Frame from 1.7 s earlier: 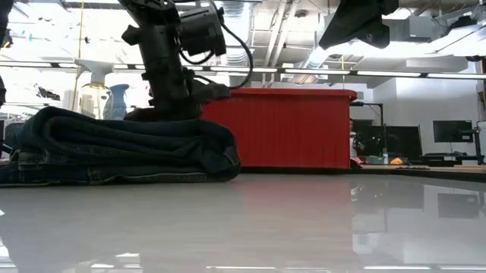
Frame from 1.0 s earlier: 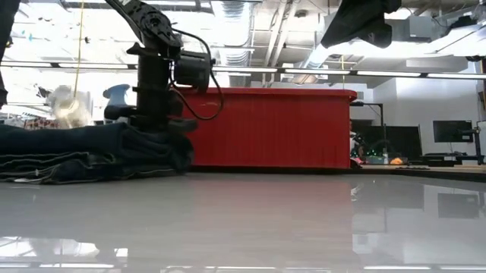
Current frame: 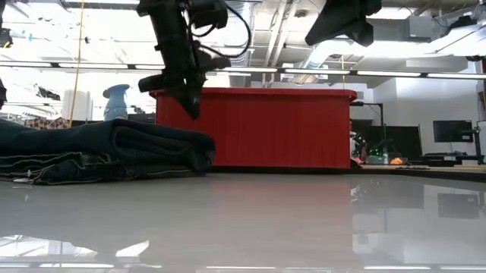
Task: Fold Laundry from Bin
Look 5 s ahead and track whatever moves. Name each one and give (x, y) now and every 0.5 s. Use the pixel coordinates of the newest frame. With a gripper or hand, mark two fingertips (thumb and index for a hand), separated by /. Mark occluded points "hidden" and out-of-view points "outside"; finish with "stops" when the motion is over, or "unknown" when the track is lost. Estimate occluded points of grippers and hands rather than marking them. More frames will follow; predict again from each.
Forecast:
folded dark blue jeans: (102, 152) (96, 153) (91, 153) stops
robot's left gripper: (198, 117)/(198, 117) (165, 149)/(165, 149) (142, 167)/(142, 167) (156, 119)/(156, 119) (183, 12)/(183, 12) outside (227, 5)/outside (214, 67)/(223, 66) (212, 102)/(221, 103) (212, 105)/(221, 106) (217, 81)/(225, 79)
robot's right gripper: (307, 41)/(308, 43) (309, 39)/(309, 40) (308, 40)/(309, 42) (304, 39)/(304, 40) (283, 4)/(283, 6) outside/(290, 6) (311, 22)/(318, 22) (319, 33)/(324, 36) (317, 37)/(323, 41) (301, 57)/(308, 61) (278, 50)/(285, 54)

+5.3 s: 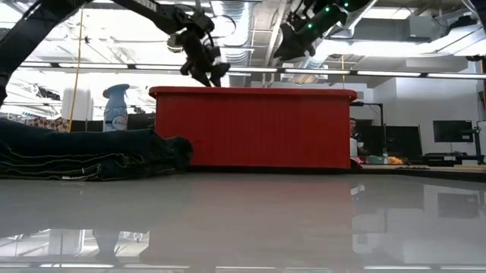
light gray shorts: hidden hidden hidden hidden hidden hidden (243, 39) (250, 25) (268, 17) (334, 32) (312, 134)
robot's left gripper: (213, 87)/(221, 88) (210, 126)/(218, 129) (200, 138)/(208, 142) (197, 160)/(204, 164) (207, 156)/(207, 156) (227, 101)/(227, 101) (235, 28)/(235, 28) outside outside outside outside
robot's right gripper: (273, 56)/(279, 59) (276, 64)/(282, 68) (276, 64)/(282, 68) (276, 63)/(281, 67) (275, 62)/(281, 66) (275, 62)/(281, 65) (283, 61)/(289, 64) (292, 65)/(298, 67) (288, 30)/(294, 36) outside outside

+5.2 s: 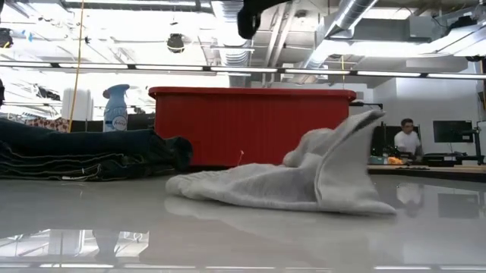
light gray shorts: (304, 174) (305, 177) (305, 177) (305, 177) (305, 177) (313, 178) (331, 180) (277, 170) (203, 154) (183, 144) (168, 145)
robot's left gripper: outside outside outside (160, 49)/(174, 19) (152, 138)/(173, 113) (182, 180)/(209, 169) (188, 195)/(205, 189) (149, 137)/(150, 136) (155, 51)/(155, 51) (156, 34)/(155, 34) (170, 49)/(170, 49)
robot's right gripper: outside outside (277, 46)/(265, 69) (280, 113)/(263, 125) (272, 57)/(262, 71) (279, 37)/(271, 53) (282, 36)/(273, 53) (292, 51)/(282, 65) (291, 21)/(274, 37) (268, 47)/(248, 58) (269, 88)/(244, 98)

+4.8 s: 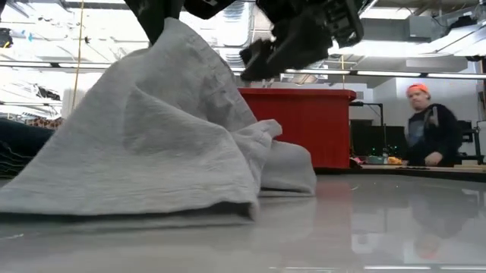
light gray shorts: (167, 144) (169, 146) (175, 149) (173, 149) (198, 141) (223, 133) (246, 139) (270, 153) (286, 172) (296, 182) (298, 184)
hand on the right: (425, 159)/(427, 165) (410, 164)/(413, 168) outside outside outside outside outside outside outside outside outside
robot's left gripper: (164, 46)/(164, 45) (168, 53)/(168, 53) (177, 58)/(177, 58) (174, 61)/(174, 61) (172, 63)/(172, 63) (176, 49)/(176, 49) outside (215, 92)/(215, 92) (218, 148)/(217, 148) (213, 146)/(214, 151) (224, 135)/(217, 131)
robot's right gripper: (268, 63)/(244, 74) (273, 102)/(247, 112) (264, 90)/(239, 101) (254, 132)/(234, 136) (251, 123)/(250, 123) (279, 90)/(279, 90) (338, 68)/(337, 69) (318, 117)/(317, 118) (309, 159)/(307, 160) (305, 159)/(302, 160) (328, 80)/(316, 90)

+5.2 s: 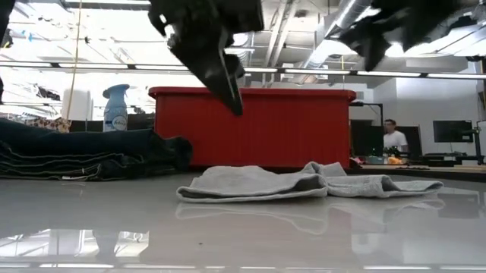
light gray shorts: (298, 184) (298, 184) (298, 184) (301, 184) (311, 184) (323, 185) (325, 184) (324, 176) (323, 167) (322, 160) (319, 162)
clear glass spray bottle: hidden hidden hidden hidden (21, 115) (71, 115) (79, 116) hidden hidden hidden hidden
hand on the left: outside outside outside outside outside (65, 117)/(76, 125) (77, 117)/(86, 122) outside outside outside outside
robot's left gripper: (241, 110)/(232, 99) (266, 84)/(262, 74) (273, 95)/(268, 86) (262, 110)/(250, 97) (271, 116)/(263, 106) (256, 158)/(257, 155) (254, 161)/(254, 160) (256, 202)/(256, 202) (261, 212)/(261, 212) (264, 210)/(264, 210) (270, 205)/(270, 205)
robot's right gripper: (394, 54)/(363, 71) (439, 125)/(389, 123) (454, 187)/(400, 173) (458, 200)/(422, 190) (448, 196)/(446, 196) (452, 192)/(449, 191) (446, 179)/(445, 179) (429, 148)/(427, 148) (364, 101)/(363, 101) (335, 76)/(334, 77) (326, 105)/(324, 105)

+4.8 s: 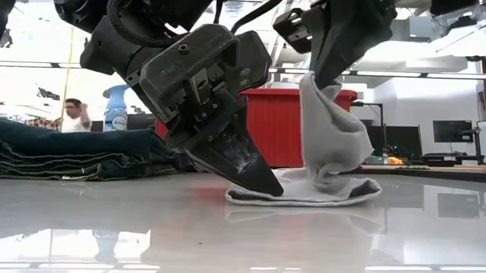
light gray shorts: (319, 159) (319, 165) (335, 177) (335, 179) (336, 179) (339, 177) (342, 174) (345, 176) (350, 177) (355, 179) (357, 179)
clear glass spray bottle: hidden hidden (385, 141) (416, 145) (413, 135) (402, 132) (392, 131) (387, 130) stops
hand on the left: outside outside (382, 140)/(390, 146) (415, 138)/(416, 146) (402, 131)/(403, 141) outside outside outside outside outside outside
hand on the right: outside outside (392, 144)/(390, 152) (419, 145)/(421, 153) outside outside outside outside outside outside outside
robot's left gripper: (269, 206)/(269, 206) (271, 204)/(271, 204) (269, 207)/(269, 207) (250, 217)/(250, 217) (253, 216)/(253, 216) (253, 216)/(253, 216) (253, 217)/(253, 217) (247, 217)/(247, 217) (313, 129)/(313, 129) (337, 147)/(337, 147) (306, 208)/(306, 208)
robot's right gripper: (318, 81)/(317, 81) (314, 102)/(305, 103) (349, 100)/(312, 109) (399, 135)/(365, 132) (393, 179)/(361, 172) (379, 185)/(371, 183) (364, 155)/(361, 154) (346, 130)/(344, 130) (363, 132)/(361, 132) stops

